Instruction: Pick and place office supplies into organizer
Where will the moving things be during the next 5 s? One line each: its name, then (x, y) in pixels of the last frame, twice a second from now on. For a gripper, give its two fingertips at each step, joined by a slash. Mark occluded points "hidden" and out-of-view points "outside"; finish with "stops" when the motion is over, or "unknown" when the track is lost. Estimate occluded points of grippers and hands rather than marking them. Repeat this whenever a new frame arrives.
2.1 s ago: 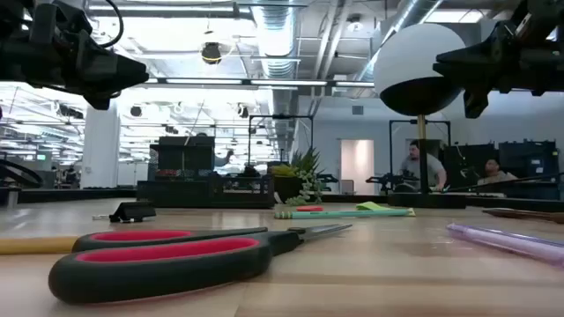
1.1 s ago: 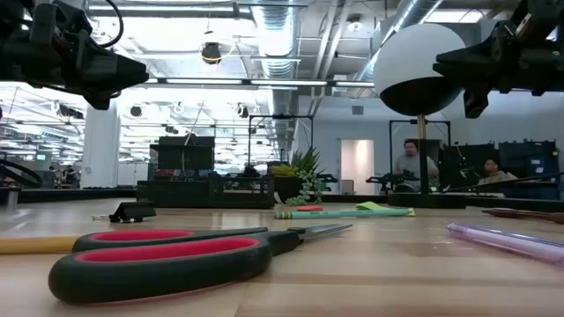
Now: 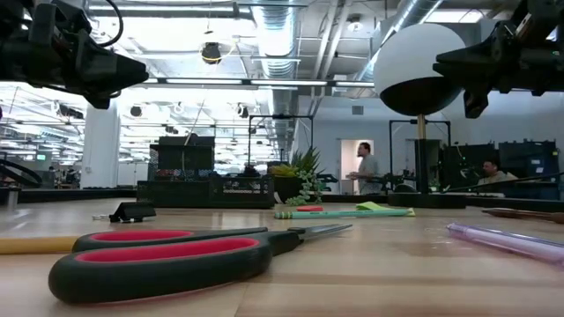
robot's left gripper: (148, 75)/(145, 67) (148, 47)/(146, 35) (148, 83)/(150, 72) (148, 83)/(150, 72) (148, 83)/(150, 72) (147, 90)/(150, 79) stops
robot's right gripper: (434, 64)/(431, 70) (434, 64)/(431, 70) (429, 63)/(428, 70) (427, 90)/(428, 97) outside (467, 39)/(468, 40) outside outside outside (545, 161)/(560, 162) outside

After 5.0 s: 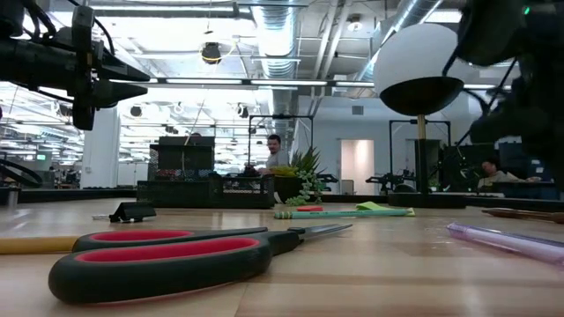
brown pen: (529, 215) (558, 216) (557, 216) (556, 216) (552, 215) (484, 188) (369, 106) (276, 16) (225, 7) (153, 13) (140, 27)
robot's left gripper: (148, 92)/(150, 81) (148, 92)/(150, 81) (148, 92)/(150, 81) (148, 92)/(150, 81) (148, 92)/(150, 82) (148, 92)/(150, 82) (148, 92)/(150, 81) (149, 88)/(150, 76) (141, 19)/(136, 3) (148, 45)/(142, 25) (148, 43)/(140, 14)
robot's right gripper: outside outside outside outside (561, 231)/outside (521, 221)/(530, 222) (308, 93)/(311, 98) outside/(274, 1) (206, 0)/(206, 6) outside/(140, 6) (136, 20)/(137, 26)

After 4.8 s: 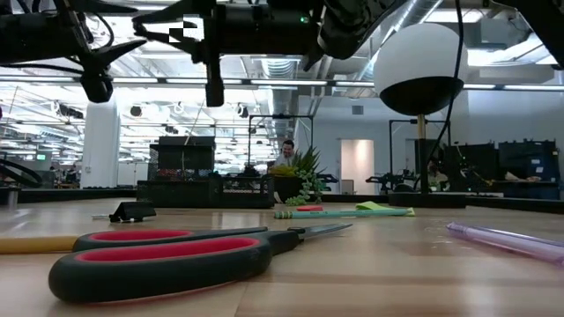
brown pen: (139, 26) (141, 27) (144, 28) (146, 30) (146, 32) (150, 45) (148, 50) (153, 71) (163, 106) (174, 135) (185, 159)
robot's left gripper: (147, 39)/(138, 11) (149, 54)/(143, 26) (158, 55)/(153, 27) (172, 55)/(169, 27) (178, 55)/(175, 29) (177, 44)/(177, 42) (170, 48)/(171, 47) (175, 85)/(176, 85) (187, 115)/(187, 115) (184, 146)/(185, 145) (191, 135)/(198, 130)
robot's right gripper: (136, 22)/(137, 28) (139, 22)/(139, 28) (142, 26)/(142, 31) (142, 26)/(143, 32) (142, 27)/(143, 34) (145, 39)/(146, 47) (160, 17)/(163, 27) outside outside outside outside

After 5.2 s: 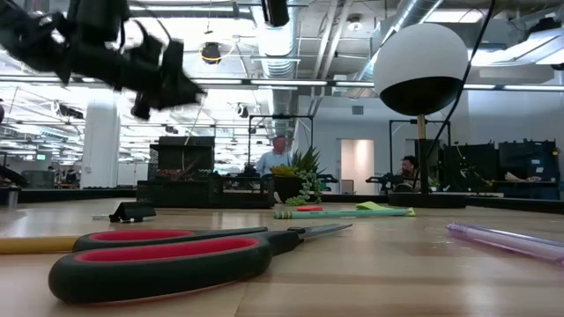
green pencil: (344, 214) (344, 214) (344, 214) (344, 214) (344, 214) (344, 214) (344, 214) (344, 214) (328, 209) (289, 198) (262, 209)
robot's left gripper: (203, 97)/(209, 89) outside (204, 11)/outside (258, 144)/(257, 135) (285, 166)/(288, 162) (274, 181)/(278, 178) (271, 214)/(277, 215) (274, 219)/(279, 221) (274, 238)/(274, 238) (238, 135)/(238, 135) (240, 78)/(241, 78)

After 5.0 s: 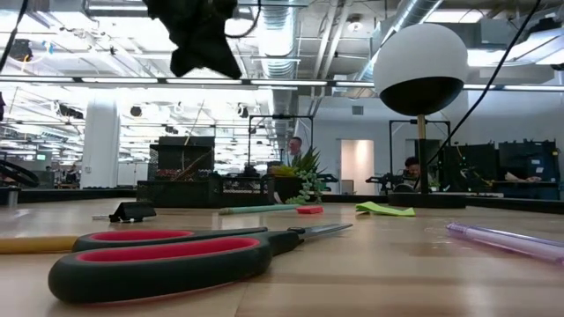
red eraser: (309, 210) (309, 210) (312, 210) (314, 210) (316, 211) (319, 211) (321, 212) stops
robot's left gripper: (240, 78)/(241, 78) (216, 210)/(229, 212) (225, 234)/(227, 234) (232, 215)/(232, 215) (236, 212)/(236, 212) (225, 209)/(225, 209) (215, 183)/(216, 181) (226, 170)/(236, 165) (216, 242)/(229, 245) (210, 250)/(222, 254) (212, 249)/(218, 252)
robot's right gripper: outside outside outside outside (374, 145)/(373, 143) (312, 135)/(312, 135) (289, 111)/(289, 112) (332, 129)/(328, 130) (340, 123)/(336, 125) (332, 118)/(329, 121) (328, 117)/(326, 120)

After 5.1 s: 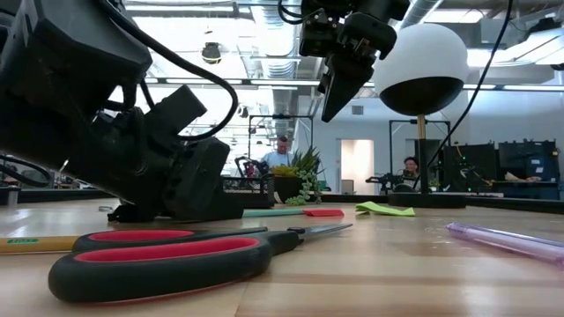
brown pen: hidden hidden (189, 169) (189, 169) (189, 169) (189, 169) (189, 169) (193, 169) (210, 171) (221, 173) (221, 173)
green pencil: (256, 213) (254, 198) (231, 153) (197, 120) (188, 120) (197, 103) (172, 101) (143, 127) (189, 131) (219, 131) (222, 129)
black binder clip: (130, 213) (115, 211) (95, 210) stops
black mesh organizer: (202, 181) (202, 181) (202, 181) (202, 181) (202, 181) (202, 181) (202, 181) (206, 182) (224, 183) (236, 183) (236, 183)
robot's left gripper: (213, 249)/(214, 250) (195, 223)/(196, 223) (194, 147)/(194, 147) (129, 72)/(129, 72) (157, 92)/(157, 92) (163, 71)/(163, 71) (124, 73)/(124, 72) (97, 101)/(97, 101) (143, 102)/(143, 102) (199, 105)/(199, 105) (204, 98)/(204, 98)
robot's right gripper: (328, 117)/(326, 120) (322, 115)/(321, 117) (324, 111)/(323, 111) (331, 106)/(331, 106) (326, 106)/(326, 107) (331, 109)/(330, 110) (352, 117)/(351, 118) (342, 116)/(341, 116) (341, 116)/(340, 117) (341, 116)/(340, 117) (334, 114)/(334, 114)

